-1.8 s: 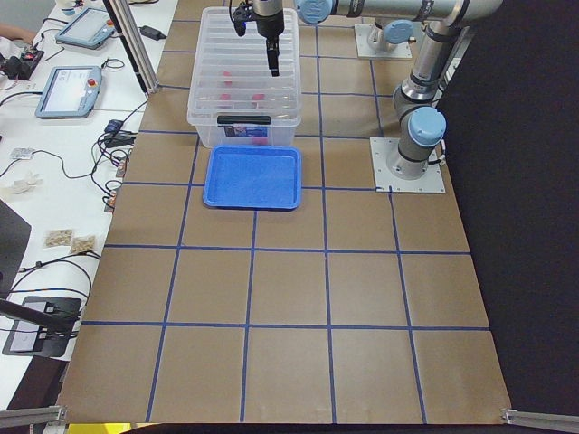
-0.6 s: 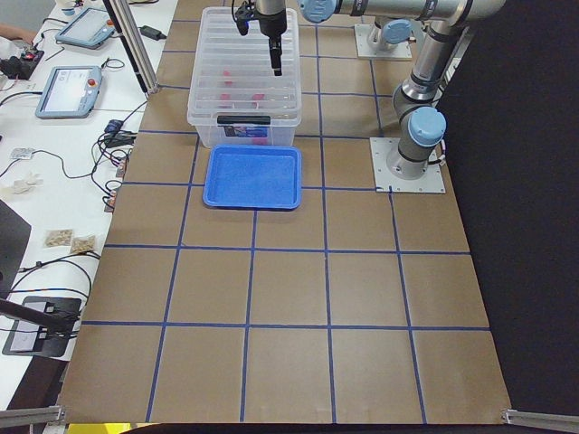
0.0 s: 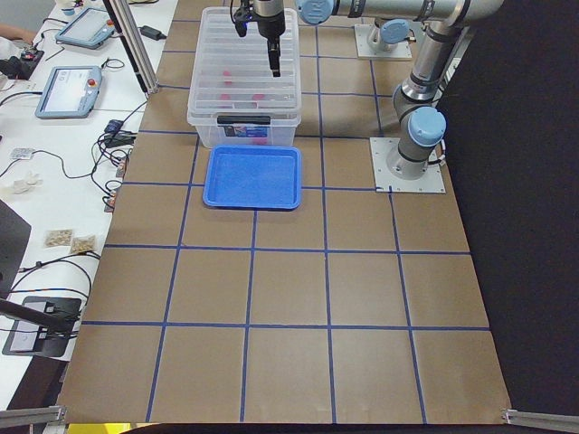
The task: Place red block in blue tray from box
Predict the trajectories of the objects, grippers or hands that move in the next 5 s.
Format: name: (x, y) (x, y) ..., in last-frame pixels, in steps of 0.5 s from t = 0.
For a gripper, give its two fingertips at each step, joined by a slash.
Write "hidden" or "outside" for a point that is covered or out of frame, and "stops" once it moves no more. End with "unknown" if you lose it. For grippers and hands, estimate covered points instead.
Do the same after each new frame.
clear ribbed plastic lid: (246, 61) (247, 51) (247, 41) (247, 35) (248, 30) stops
robot's left gripper: (277, 77)/(277, 58) (276, 78)/(276, 59) (274, 80)/(275, 60) (268, 80)/(270, 61) (259, 91)/(263, 72) (256, 102)/(262, 84) (256, 110)/(262, 94) (255, 114)/(262, 99) (255, 121)/(261, 106) (255, 126)/(262, 111) (255, 127)/(262, 112)
robot's right gripper: (247, 14)/(248, 3) (245, 15)/(246, 4) (245, 7)/outside outside outside outside outside outside outside outside outside

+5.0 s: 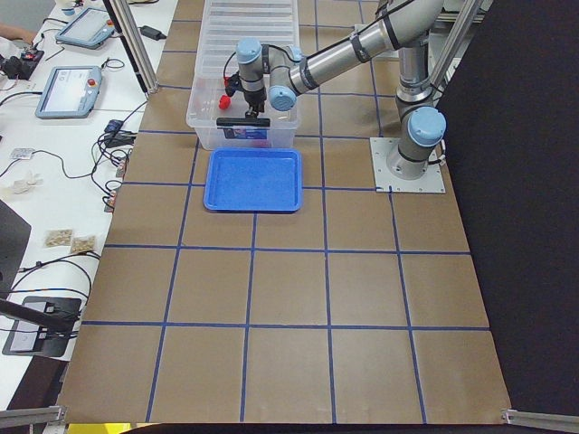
red block: hidden hidden hidden hidden hidden (251, 103) (246, 116) (244, 131) (249, 149) (254, 168) (254, 176)
robot's left gripper: (255, 127)/(262, 113) (255, 131)/(261, 116) (254, 133)/(261, 119) (257, 130)/(260, 125) (254, 121)/(257, 116) (251, 98)/(253, 92) (243, 101)/(244, 95) (243, 136)/(244, 129) (248, 159)/(248, 152) (254, 171)/(254, 165) (255, 182)/(255, 176)

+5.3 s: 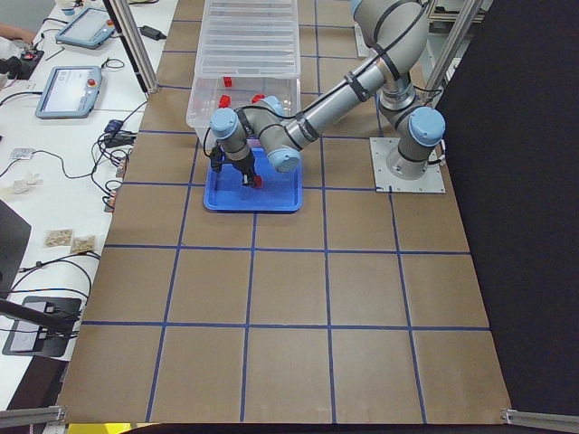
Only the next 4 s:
clear ribbed plastic lid: (248, 25) (247, 35) (247, 44) (246, 53) (246, 54) (246, 55) (246, 57) stops
robot's left gripper: (254, 185)/(255, 178) (254, 189)/(254, 174) (251, 179)/(251, 158) (254, 145)/(255, 122) (265, 105)/(266, 85) (271, 83)/(273, 65) stops
robot's right gripper: outside outside outside (249, 5)/outside (248, 8)/outside (248, 2)/outside outside outside outside

